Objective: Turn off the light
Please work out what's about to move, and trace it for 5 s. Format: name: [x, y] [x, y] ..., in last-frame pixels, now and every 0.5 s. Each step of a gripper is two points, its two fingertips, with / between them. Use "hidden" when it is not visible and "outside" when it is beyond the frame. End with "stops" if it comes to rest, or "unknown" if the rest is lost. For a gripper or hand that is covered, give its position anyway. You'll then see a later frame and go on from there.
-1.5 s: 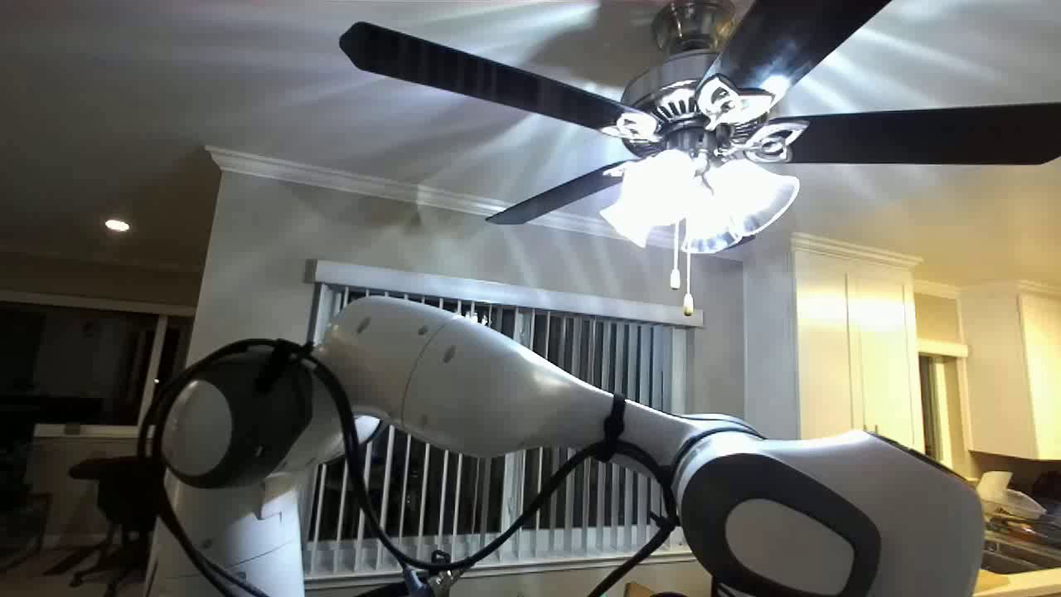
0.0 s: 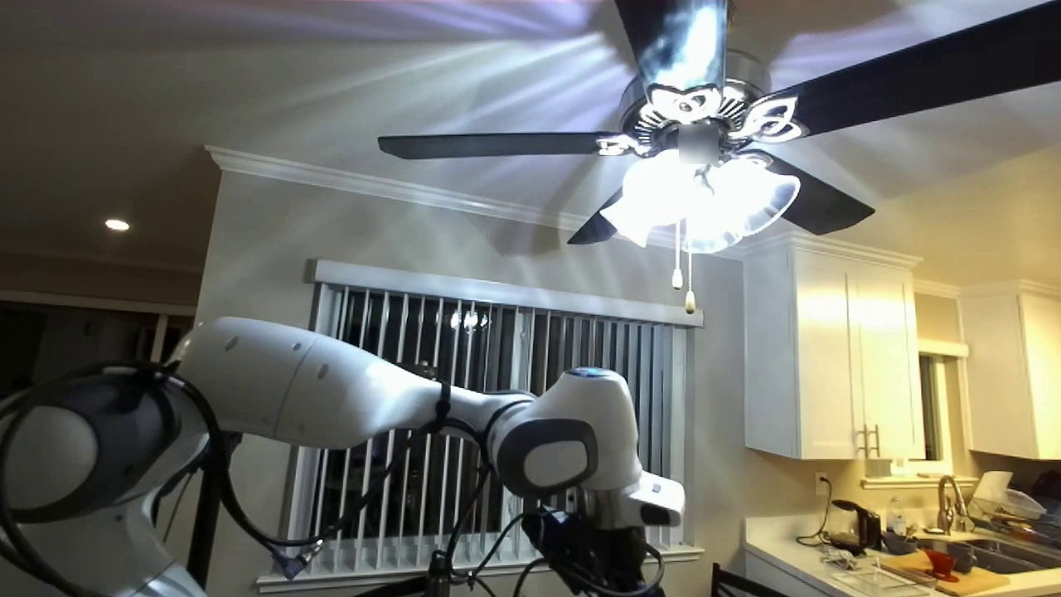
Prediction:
gripper: outside [633, 524]/[598, 502] [634, 508]/[598, 489] [633, 447]/[598, 436] [627, 352]/[593, 355] [662, 317]/[628, 325] [688, 286]/[654, 298] [692, 289]/[661, 299] [688, 290]/[674, 295] [683, 295]/[682, 295] [686, 309]/[674, 312]

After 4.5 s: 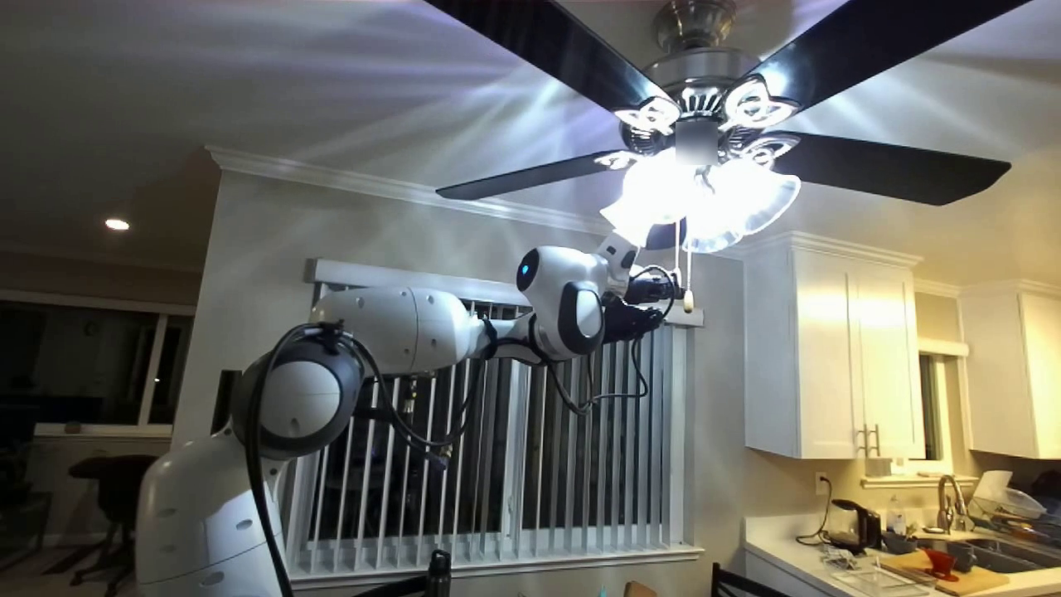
gripper: [683, 295]/[682, 295] [685, 311]/[672, 314] [693, 308]/[663, 314] [700, 301]/[665, 308] [704, 302]/[669, 308] [717, 295]/[681, 302] [714, 299]/[692, 303] [709, 301]/[702, 302] [714, 304]/[707, 305] [720, 305]/[713, 306] [710, 300]/[700, 301]

